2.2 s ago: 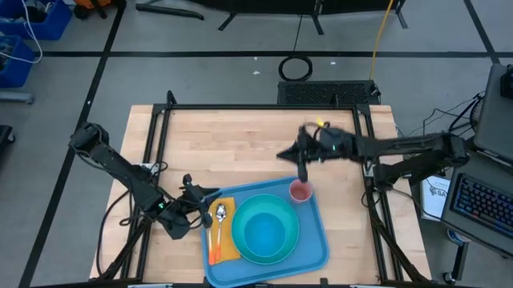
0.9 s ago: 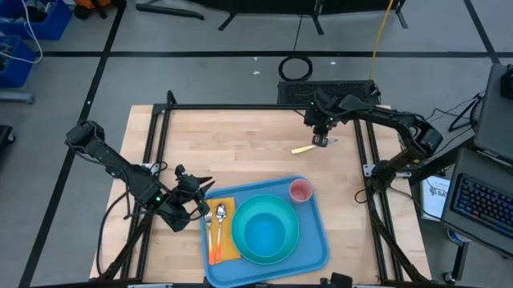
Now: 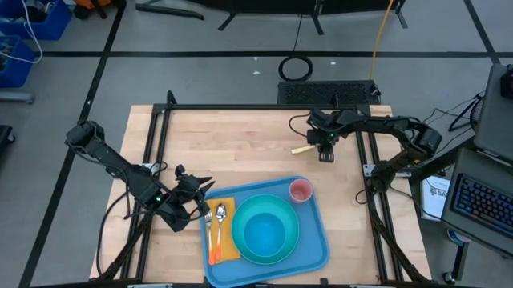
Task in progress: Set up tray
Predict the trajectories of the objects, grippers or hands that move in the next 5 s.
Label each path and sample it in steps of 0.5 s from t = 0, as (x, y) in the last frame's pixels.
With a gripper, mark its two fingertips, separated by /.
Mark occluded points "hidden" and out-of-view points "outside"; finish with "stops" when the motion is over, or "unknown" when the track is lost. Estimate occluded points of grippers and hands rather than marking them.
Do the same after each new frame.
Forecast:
knife with pale yellow handle: (314, 146) (314, 146) (316, 149) (316, 148) (315, 147) (313, 140) (308, 139) (294, 152) (282, 178) (271, 182) (270, 182)
robot's left gripper: (213, 177)/(216, 181) (214, 178)/(216, 181) (214, 179)/(217, 182) (214, 179)/(217, 182) (214, 179)/(217, 182) (214, 179)/(217, 182) (217, 180)/(219, 184) (225, 186)/(227, 190) (234, 203)/(235, 208) (239, 206)/(239, 211) (240, 193)/(243, 205)
robot's right gripper: (320, 149)/(320, 143) (315, 151)/(316, 143) (315, 153)/(316, 145) (315, 151)/(316, 147) (315, 148)/(315, 148) (312, 140)/(312, 139) (309, 132)/(309, 131) (297, 143)/(297, 142) (283, 176)/(283, 175) (270, 181)/(270, 181) (269, 183)/(269, 182)

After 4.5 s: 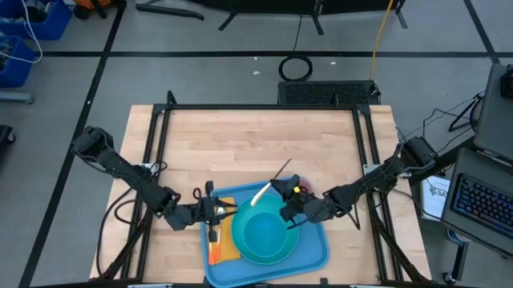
robot's left gripper: (239, 206)/(239, 211) (240, 193)/(243, 205) (248, 195)/(249, 207) (250, 194)/(252, 206) (249, 192)/(251, 204) (248, 191)/(251, 202) (249, 193)/(250, 198) (247, 191)/(248, 194) (246, 192)/(248, 195) (246, 191)/(247, 194) (243, 190)/(244, 192)

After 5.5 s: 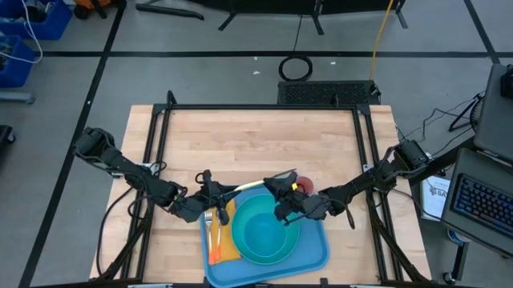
knife with pale yellow handle: (264, 181) (264, 185) (259, 178) (249, 176) (235, 181) (225, 186) (228, 199) (233, 212) (237, 224) (239, 229) (240, 231)
robot's left gripper: (240, 189)/(241, 192) (240, 191)/(241, 193) (236, 187)/(237, 189) (227, 187)/(228, 189) (214, 195)/(215, 198) (205, 202)/(206, 204) (210, 216)/(210, 218) (215, 232)/(215, 234) (220, 244)/(220, 246) stops
robot's right gripper: (263, 180)/(264, 177) (263, 184)/(265, 177) (262, 187)/(266, 175) (266, 178)/(274, 165) (269, 174)/(277, 163) (271, 169)/(279, 158) (273, 151)/(283, 140) (268, 149)/(279, 136) (266, 157)/(278, 143) (274, 201)/(281, 179) (279, 219)/(278, 205)

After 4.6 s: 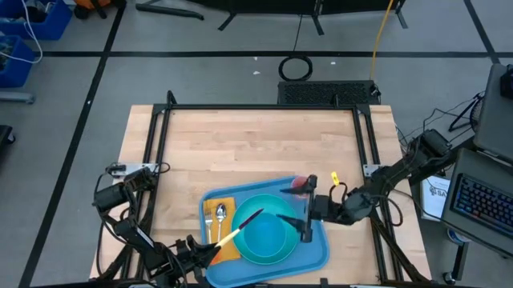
knife with pale yellow handle: (239, 229) (240, 232) (240, 233) (241, 232) (242, 230) (244, 227) (246, 225) (247, 225) (249, 225) (249, 224) (245, 222)
robot's left gripper: (220, 245)/(220, 247) (220, 248)/(221, 250) (221, 248)/(221, 251) (221, 248)/(222, 250) (222, 247)/(222, 249) (225, 242)/(226, 244) (227, 241)/(228, 243) (230, 242)/(231, 244) (225, 245)/(228, 251) (216, 257)/(218, 264) (215, 264)/(216, 271)
robot's right gripper: (276, 211)/(280, 188) (279, 220)/(278, 206) (272, 218)/(271, 205) (270, 221)/(268, 210) (270, 220)/(268, 210) (268, 216)/(267, 206) (268, 214)/(267, 207) (267, 208)/(267, 208) (265, 207)/(265, 207) (263, 204)/(263, 204) (254, 202)/(254, 202)

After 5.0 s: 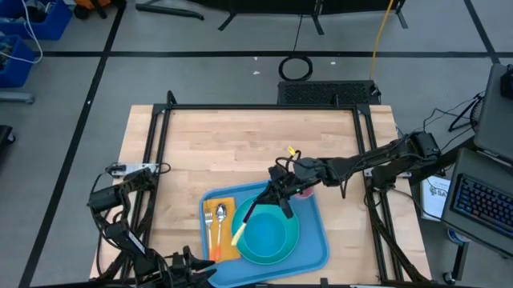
knife with pale yellow handle: (245, 222) (233, 228) (231, 222) (231, 227) (231, 225) stops
robot's left gripper: (215, 264)/(216, 271) (213, 271)/(213, 279) (208, 279)/(208, 286) stops
robot's right gripper: (254, 202)/(254, 202) (237, 204)/(237, 204) (231, 200)/(231, 200) (231, 204)/(231, 204) (231, 198)/(231, 198) (234, 201)/(234, 201) (234, 201)/(234, 201) (232, 200)/(232, 200) (232, 199)/(232, 199) (231, 198)/(232, 197) (231, 196)/(232, 194)

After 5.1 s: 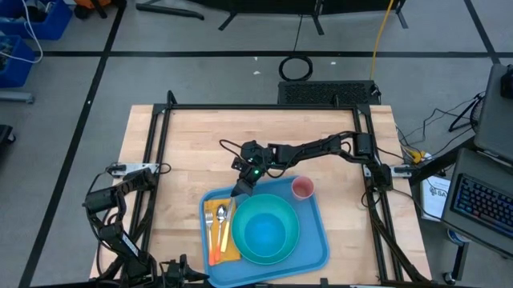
robot's left gripper: (209, 279)/(209, 286) (209, 280)/(209, 286) (209, 279)/(209, 286) (210, 278)/(210, 286) (225, 264)/(226, 272) (228, 261)/(228, 262) (227, 236)/(227, 236) (214, 237)/(215, 238) (221, 243)/(228, 252) (223, 243)/(229, 251) (223, 239)/(229, 247)
robot's right gripper: (231, 196)/(232, 193) (230, 195)/(232, 192) (229, 196)/(231, 190) (231, 219)/(228, 210) (249, 257)/(240, 248) (279, 264)/(268, 254) (293, 233)/(284, 221) stops

